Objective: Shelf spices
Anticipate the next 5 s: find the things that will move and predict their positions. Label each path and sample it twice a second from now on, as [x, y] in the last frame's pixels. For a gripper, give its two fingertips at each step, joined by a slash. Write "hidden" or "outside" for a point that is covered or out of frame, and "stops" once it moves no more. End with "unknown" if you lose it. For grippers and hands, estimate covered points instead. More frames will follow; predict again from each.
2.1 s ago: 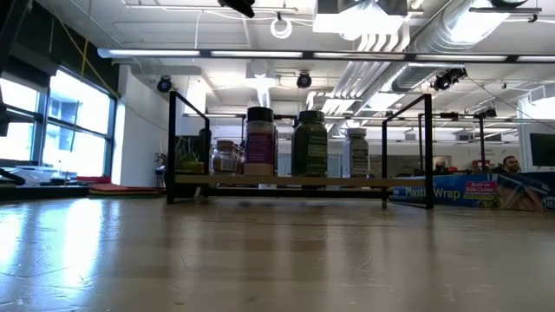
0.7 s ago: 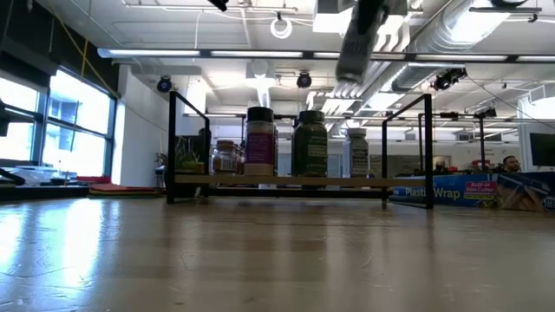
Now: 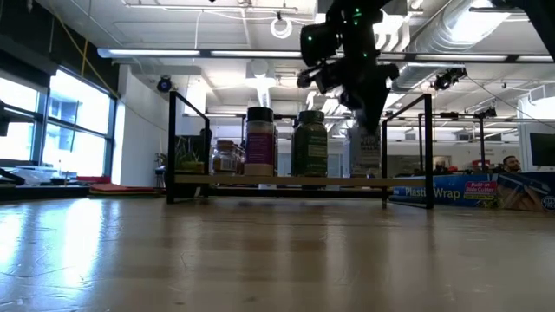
white-capped bagel seasoning jar: hidden hidden hidden hidden hidden hidden hidden hidden hidden [60, 104] [303, 81]
robot's left gripper: [214, 2]/outside [214, 2]/outside [214, 2]/outside [215, 1]/outside outside [69, 10]/outside outside outside outside [53, 83]/[22, 55] [293, 66]/[300, 50]
robot's right gripper: [372, 131]/[365, 134] [369, 144]/[362, 143] [371, 141]/[364, 139] [372, 127]/[368, 123] [341, 50]/[352, 55] [330, 36]/[342, 40] [345, 37]/[350, 44] [336, 29]/[343, 38] [336, 29]/[343, 38] [364, 1]/[371, 10] outside

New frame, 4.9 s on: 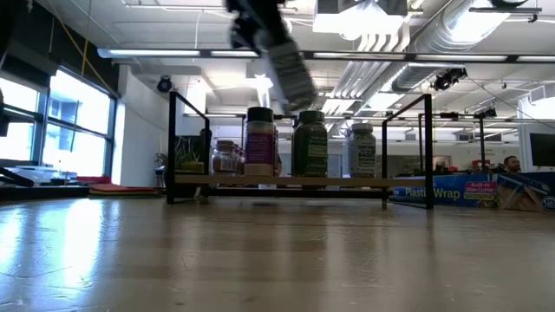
white-capped bagel seasoning jar: [287, 71] [367, 120] [368, 136] [367, 143] [366, 147] stops
robot's left gripper: [263, 59]/[268, 40] [353, 104]/[364, 95] [358, 118]/[368, 111] [362, 115]/[373, 112] [366, 99]/[379, 95] [382, 105]/[384, 104] [381, 122]/[381, 122] [387, 112]/[387, 112] [343, 30]/[343, 30] [284, 32]/[284, 32] [288, 60]/[288, 60]

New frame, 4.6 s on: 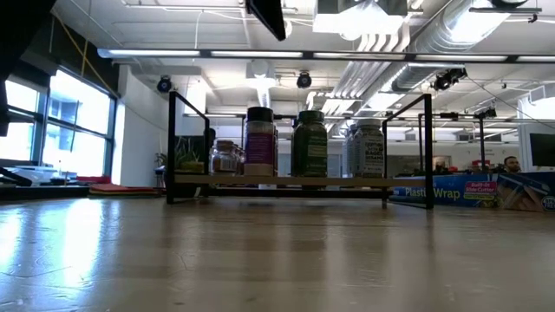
white-capped bagel seasoning jar: hidden hidden hidden hidden hidden hidden [450, 104] [390, 128] [383, 142] [377, 145] [375, 146]
robot's left gripper: [282, 38]/[282, 38] [289, 61]/[289, 61] [287, 60]/[287, 60] [288, 56]/[288, 56] [282, 46]/[282, 46] [267, 18]/[267, 18] [237, 4]/[237, 4] outside stops
robot's right gripper: outside outside outside outside outside outside/[539, 49] [442, 90]/[416, 92] [391, 117]/[378, 118] [381, 130]/[367, 131] [374, 131]/[364, 131] [357, 112]/[350, 112]

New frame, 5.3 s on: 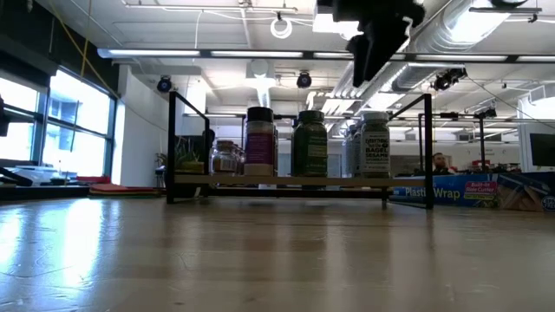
robot's left gripper: outside outside outside outside outside outside [205, 30]/[205, 29] [185, 49]/[185, 49] [145, 70]/[145, 70] [136, 95]/[136, 95] [154, 95]/[154, 95]
robot's right gripper: [365, 85]/[355, 89] [384, 122]/[383, 122] [375, 124]/[375, 124] [368, 82]/[368, 83] outside outside [433, 9]/[433, 9] [433, 18]/[433, 18] [434, 32]/[434, 32] [426, 66]/[426, 66] [423, 90]/[423, 90]

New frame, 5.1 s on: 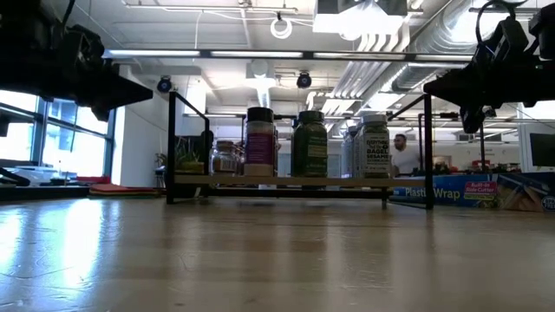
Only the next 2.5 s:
robot's left gripper: [154, 96]/[154, 96] [154, 97]/[154, 97] [152, 78]/[152, 78] [151, 83]/[151, 83] stops
robot's right gripper: [423, 90]/[423, 90] [423, 90]/[423, 90] [437, 76]/[437, 76] stops

